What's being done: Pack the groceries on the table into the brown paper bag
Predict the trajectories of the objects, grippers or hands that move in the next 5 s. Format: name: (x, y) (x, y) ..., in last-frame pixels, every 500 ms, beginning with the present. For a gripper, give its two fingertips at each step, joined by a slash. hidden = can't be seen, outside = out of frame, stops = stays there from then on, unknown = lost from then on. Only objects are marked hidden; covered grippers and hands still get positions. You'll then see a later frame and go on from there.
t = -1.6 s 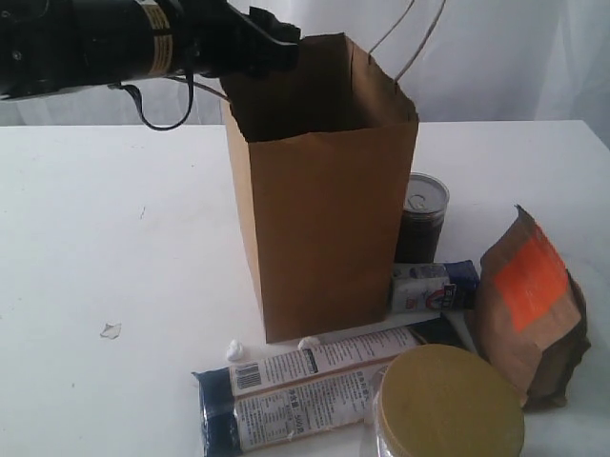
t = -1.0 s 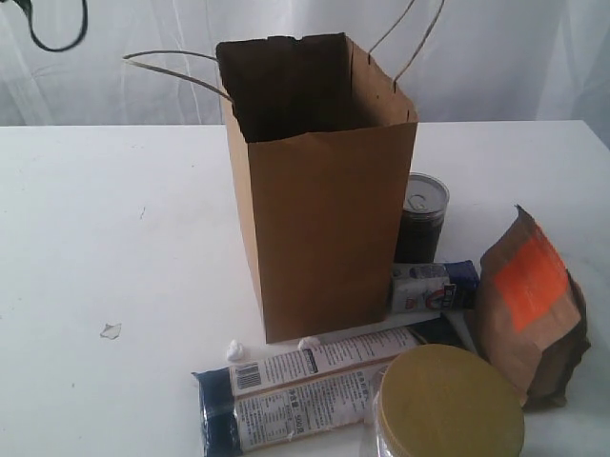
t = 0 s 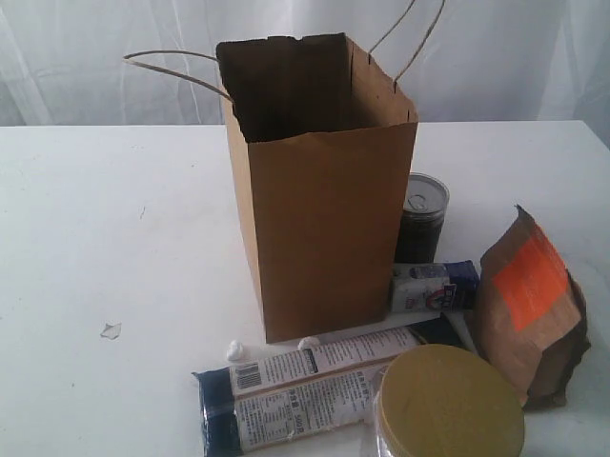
small white garlic-like piece: (234, 350) (234, 350) (234, 350) (234, 350) (234, 350) (234, 350) hidden hidden hidden (222, 337) (185, 285)
robot's left gripper: outside (86, 191)/(122, 196) (137, 277)/(180, 286) (181, 295)/(221, 304) (188, 331)/(226, 339) (200, 329)/(238, 334) (204, 336)/(241, 340) (212, 339)/(249, 342) (212, 346)/(249, 354) (215, 348)/(228, 351) (179, 292)/(185, 293)

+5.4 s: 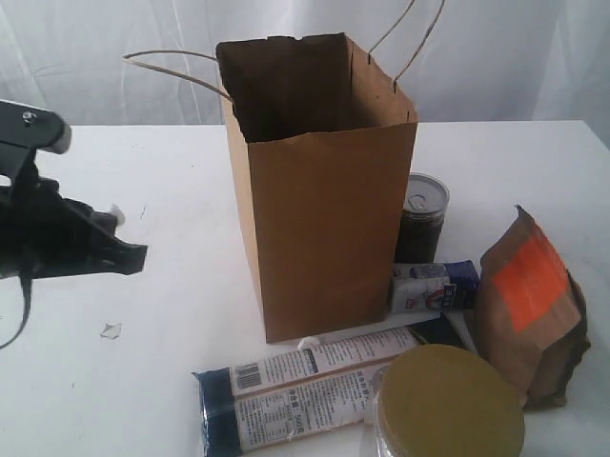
small white garlic-like piece: (114, 216) (55, 63) hidden hidden (276, 16) (295, 29) (323, 39) hidden hidden hidden hidden
robot's left gripper: (105, 220)/(113, 220) (41, 62)/(49, 62) outside (243, 7)/(250, 8) (271, 9)/(277, 10) (294, 31)/(300, 32) (317, 40)/(323, 42) (286, 42)/(330, 56) outside outside outside

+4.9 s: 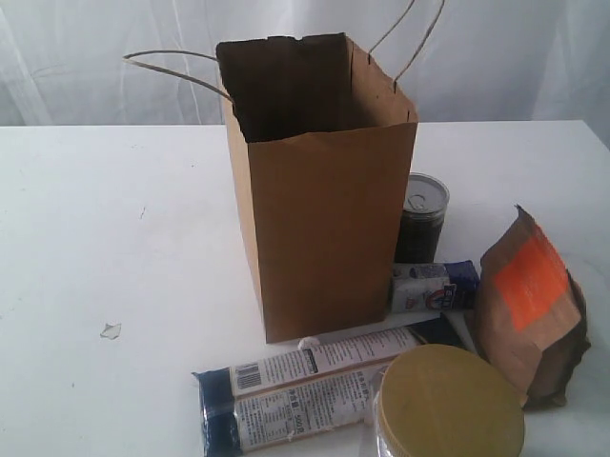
robot's left gripper: outside outside outside outside outside (10, 410)/(13, 414) (6, 408)/(10, 411) outside stops
robot's right gripper: outside outside outside outside outside outside outside outside outside (544, 182)/(544, 181) (402, 182)/(402, 182)

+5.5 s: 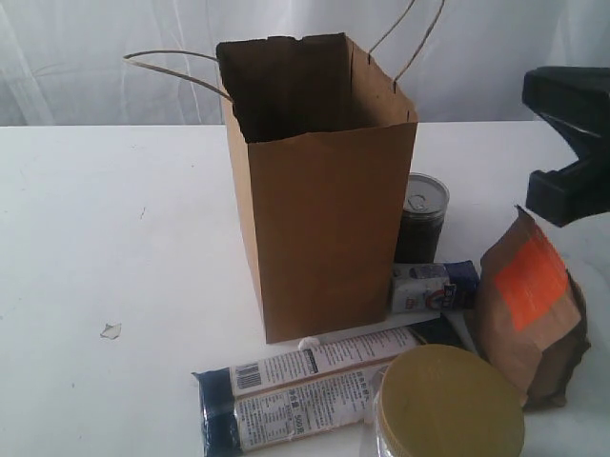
clear nut jar with gold lid: (446, 411) (446, 411) (446, 411) (446, 411) (446, 411) (445, 412) (443, 413) (439, 408) (435, 365) (464, 215) (481, 86)
robot's right gripper: (528, 83)/(528, 83) outside (528, 365)/(596, 276) (448, 447)/(498, 337) outside/(483, 347) outside/(471, 361) outside/(466, 386) outside/(462, 381) (436, 419)/(497, 302) (482, 176)/(571, 69) outside

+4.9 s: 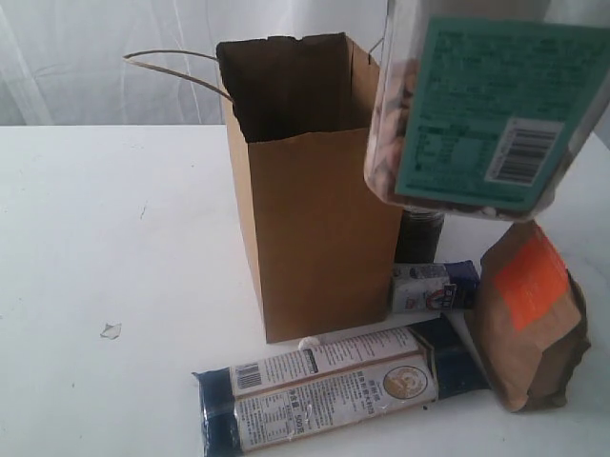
clear nut jar with gold lid: (488, 95) (397, 48) (316, 32) (300, 36) (298, 46) (284, 84) (286, 107) (292, 125) (303, 144) (310, 189) (311, 200)
robot's right gripper: outside outside outside outside outside (232, 19)/outside (244, 83)/(318, 53) (250, 102)/(322, 75) (258, 116)/(330, 88) (255, 113)/(332, 81) (262, 33)/(354, 2)

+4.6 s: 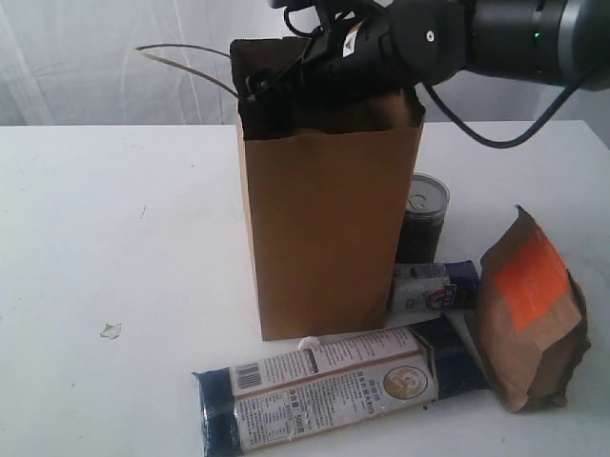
robot's right gripper: (255, 107)/(334, 75) (269, 18)/outside outside outside outside (493, 234)/(532, 146) (452, 192)/(516, 180) (399, 185)/(455, 175) (383, 199)/(437, 188) (381, 209)/(433, 192) (373, 215)/(426, 194)

